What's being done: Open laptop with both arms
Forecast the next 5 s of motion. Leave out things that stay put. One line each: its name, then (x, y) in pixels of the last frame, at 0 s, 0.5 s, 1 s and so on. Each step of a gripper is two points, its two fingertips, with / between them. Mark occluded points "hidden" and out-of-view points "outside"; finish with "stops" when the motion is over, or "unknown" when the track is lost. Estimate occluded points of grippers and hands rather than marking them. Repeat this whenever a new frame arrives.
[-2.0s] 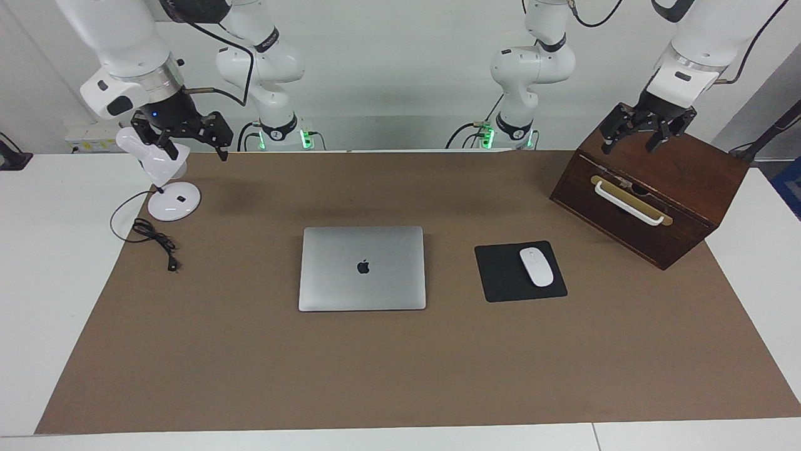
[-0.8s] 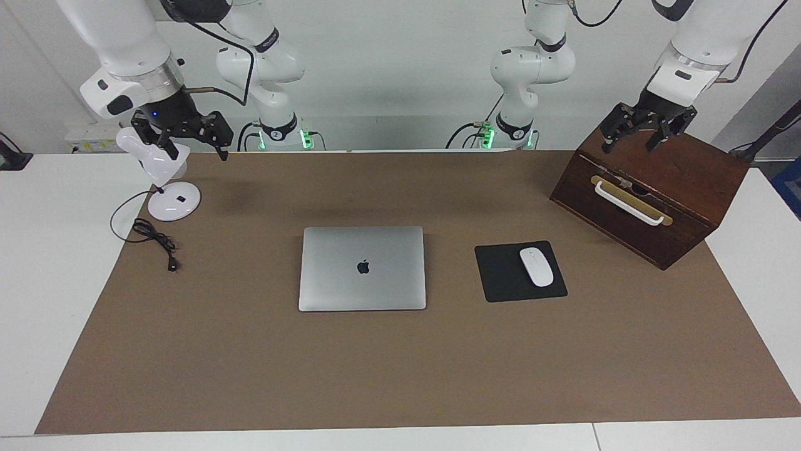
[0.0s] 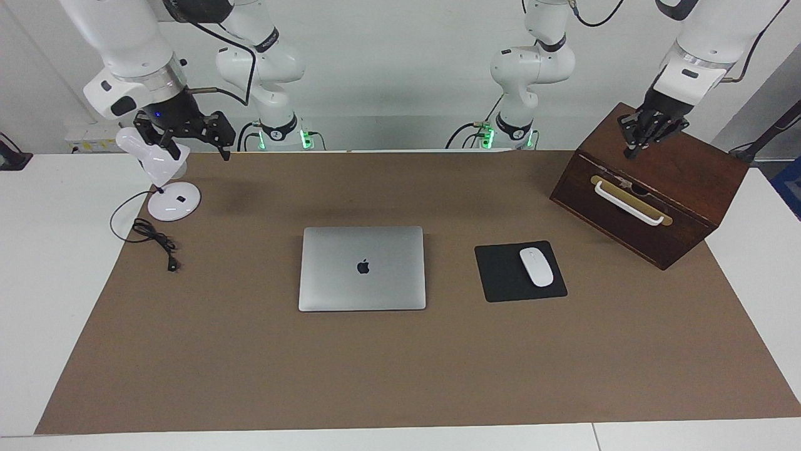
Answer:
robot's left gripper: (630, 154)/(631, 154) (630, 163)/(630, 163) (596, 180)/(596, 180) (548, 185)/(549, 185) (510, 189)/(510, 189) (479, 194)/(479, 194) (450, 212)/(450, 213) (439, 220)/(439, 220) (427, 230)/(428, 230) (423, 236)/(423, 236) (421, 242)/(421, 242)
robot's right gripper: (179, 156)/(225, 157) (183, 156)/(229, 157) (189, 158)/(234, 158) (197, 157)/(242, 156) (204, 157)/(248, 155) (211, 156)/(255, 154) (218, 158)/(260, 156) (244, 167)/(285, 162) (263, 170)/(302, 164) (279, 172)/(316, 165) (292, 170)/(326, 162)

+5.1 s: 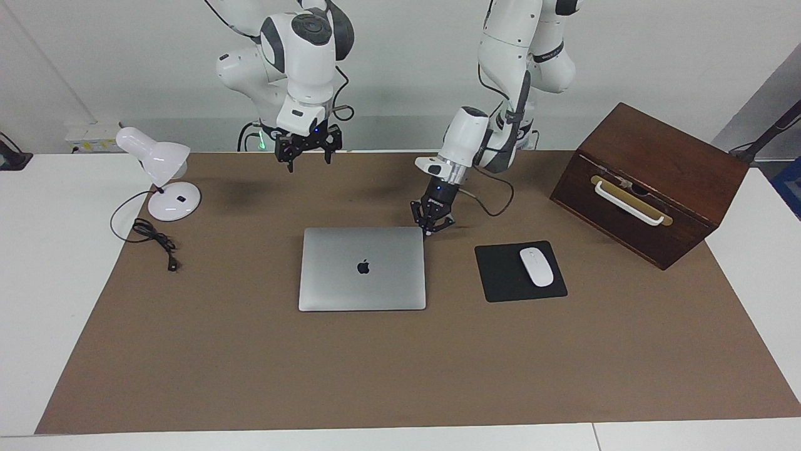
robot's right gripper: (292, 170)/(326, 162) (294, 173)/(328, 165) (301, 170)/(334, 162) (302, 166)/(335, 158) (297, 159)/(331, 153) (298, 156)/(332, 150) (299, 158)/(333, 151) (310, 174)/(343, 166) (329, 199)/(356, 191) (335, 220)/(361, 211) (333, 232)/(359, 223)

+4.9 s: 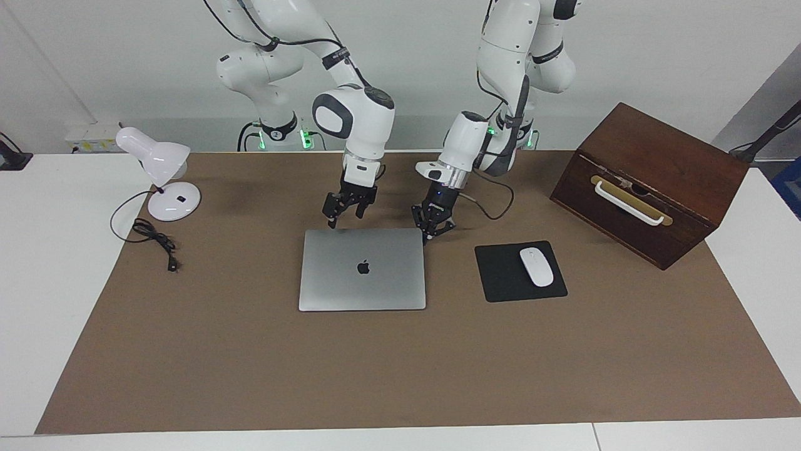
robot's right gripper: (334, 230)/(359, 221) (332, 235)/(358, 225) (333, 237)/(358, 227) (335, 239)/(361, 229) (335, 239)/(361, 229) (328, 245)/(355, 235) (318, 252)/(347, 242) (307, 264)/(339, 254) (286, 279)/(324, 265) (277, 288)/(316, 274) (275, 287)/(315, 274)

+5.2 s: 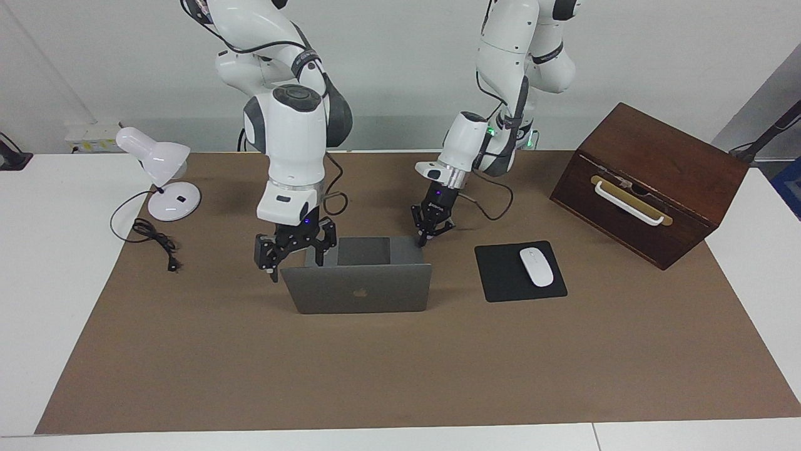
robot's left gripper: (421, 247)/(421, 247) (421, 247)/(421, 247) (421, 247)/(421, 247) (421, 247)/(421, 247) (410, 242)/(410, 242) (408, 233)/(408, 233) (414, 221)/(414, 221) (435, 209)/(436, 209) (472, 186)/(472, 186) (514, 163)/(514, 163) (553, 137)/(553, 137)
robot's right gripper: (275, 278)/(317, 264) (277, 246)/(319, 234) (261, 208)/(305, 196) (227, 169)/(272, 165) (218, 155)/(263, 154) (206, 156)/(250, 155) (203, 159)/(247, 159) (191, 160)/(235, 161) stops

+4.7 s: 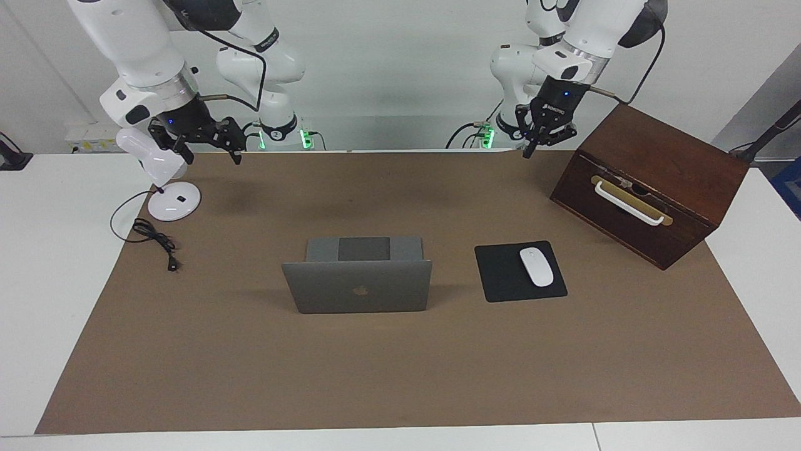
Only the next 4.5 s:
robot's left gripper: (525, 157)/(526, 157) (564, 131)/(564, 131) (576, 127)/(578, 127) (571, 117)/(606, 126) (586, 102)/(629, 110) (604, 101)/(650, 106) (614, 108)/(661, 112) (618, 127)/(665, 130) (615, 132)/(660, 135) (611, 134)/(655, 138)

